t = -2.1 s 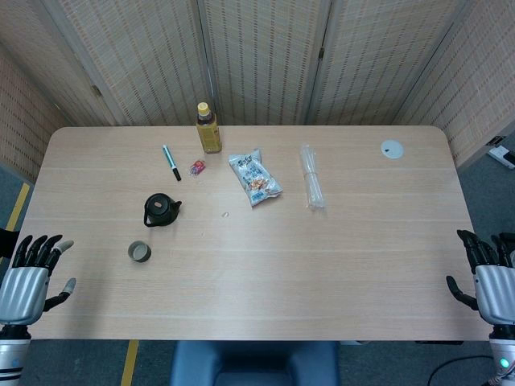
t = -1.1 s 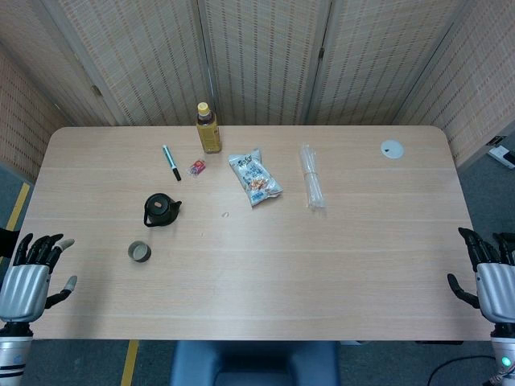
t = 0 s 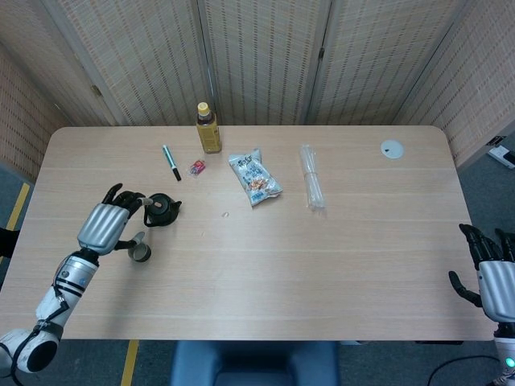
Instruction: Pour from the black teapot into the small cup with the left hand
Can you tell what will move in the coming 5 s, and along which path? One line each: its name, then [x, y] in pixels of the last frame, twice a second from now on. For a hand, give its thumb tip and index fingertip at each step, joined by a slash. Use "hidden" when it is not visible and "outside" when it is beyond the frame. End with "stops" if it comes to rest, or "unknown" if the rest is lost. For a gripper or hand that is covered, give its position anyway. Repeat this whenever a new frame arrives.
black teapot: [161, 210] [161, 210] [161, 210] [161, 210] [158, 206] [154, 200] stops
left robot hand: [142, 233]/[152, 202] [159, 233]/[169, 191] [168, 231]/[177, 186] [169, 226]/[175, 182] [159, 224]/[163, 182] [145, 220]/[149, 178] [147, 223]/[151, 190] [153, 232]/[156, 201] [157, 227]/[150, 203] [154, 229]/[146, 206] [156, 232]/[146, 210]
right robot hand: [451, 272]/[460, 224] [450, 273]/[458, 226] [450, 273]/[459, 227] [452, 273]/[460, 226] [452, 272]/[459, 227] [453, 273]/[460, 228] [450, 272]/[456, 229] [453, 273]/[458, 233] [451, 274]/[454, 236] stops

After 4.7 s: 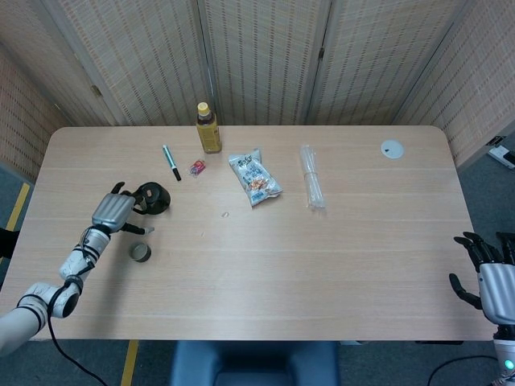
black teapot: [153, 199] [153, 200] [152, 202] [152, 203] [150, 206] [148, 209] [148, 212] [148, 214] [149, 213] [148, 216] [146, 218]
left robot hand: [154, 229]/[146, 207] [157, 234]/[146, 212] [157, 237]/[146, 219] [158, 239]/[144, 225] [159, 236]/[141, 226] [159, 229]/[140, 222] [158, 222]/[142, 217] [159, 212]/[142, 212] [158, 200]/[142, 210] [159, 204]/[142, 212] [160, 207]/[141, 213]
right robot hand: [451, 274]/[455, 238] [451, 273]/[454, 241] [452, 274]/[454, 244] [453, 275]/[454, 247] [453, 273]/[455, 245] [453, 273]/[455, 244] [454, 273]/[456, 243] [455, 270]/[457, 241] [451, 265]/[453, 236] [439, 268]/[439, 239] [442, 267]/[441, 237]

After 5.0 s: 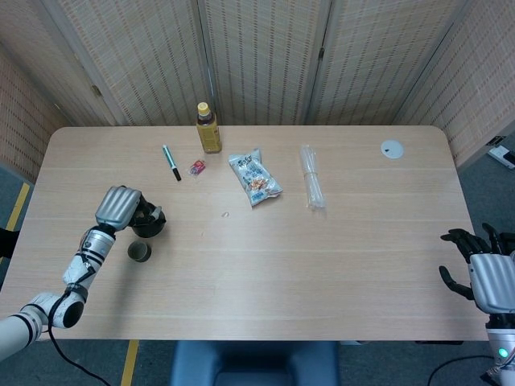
black teapot: [146, 218] [140, 221] [133, 224] [119, 231] [109, 234] stops
left robot hand: [160, 207]/[141, 213] [155, 212]/[135, 216] [148, 217]/[129, 219] [133, 223]/[115, 224] [122, 225]/[105, 228] [121, 229]/[105, 231] [124, 230]/[108, 232] stops

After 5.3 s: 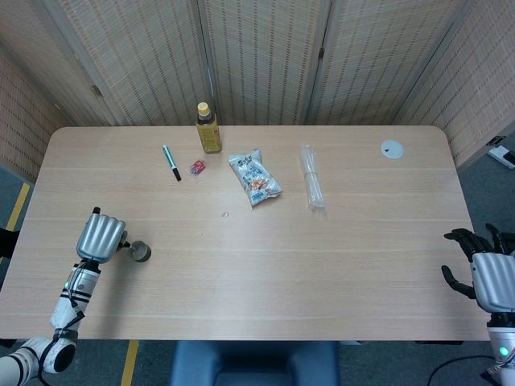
black teapot: [108, 237] [107, 236] [105, 236] [105, 236] [105, 236] [106, 236] [111, 236] [121, 230] [141, 220] [149, 217] [154, 217]
left robot hand: [126, 232]/[109, 236] [125, 231]/[108, 235] [123, 230]/[106, 234] [122, 230]/[105, 234] [122, 231]/[106, 234] [123, 231]/[107, 234] [125, 229]/[110, 232] [128, 218]/[114, 222] [146, 207]/[130, 212] [162, 209]/[141, 209] [169, 211]/[148, 209]

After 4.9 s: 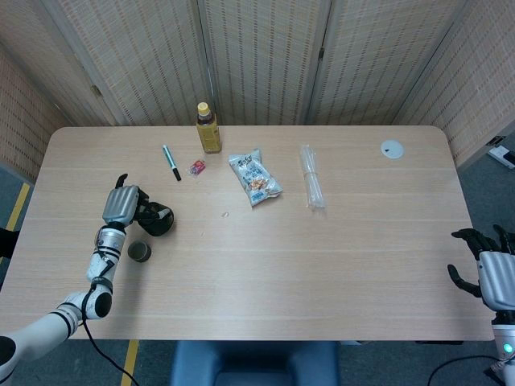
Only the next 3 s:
left robot hand: [169, 210]/[147, 208] [170, 215]/[150, 211] [175, 221]/[159, 214] [179, 216]/[163, 211] [177, 211]/[165, 201] [166, 207]/[153, 191] [104, 232]/[91, 213]
right robot hand: [450, 265]/[451, 234] [449, 265]/[451, 234] [450, 265]/[451, 235] [451, 265]/[452, 235] [451, 265]/[452, 234] [452, 264]/[454, 232] [440, 267]/[439, 236]

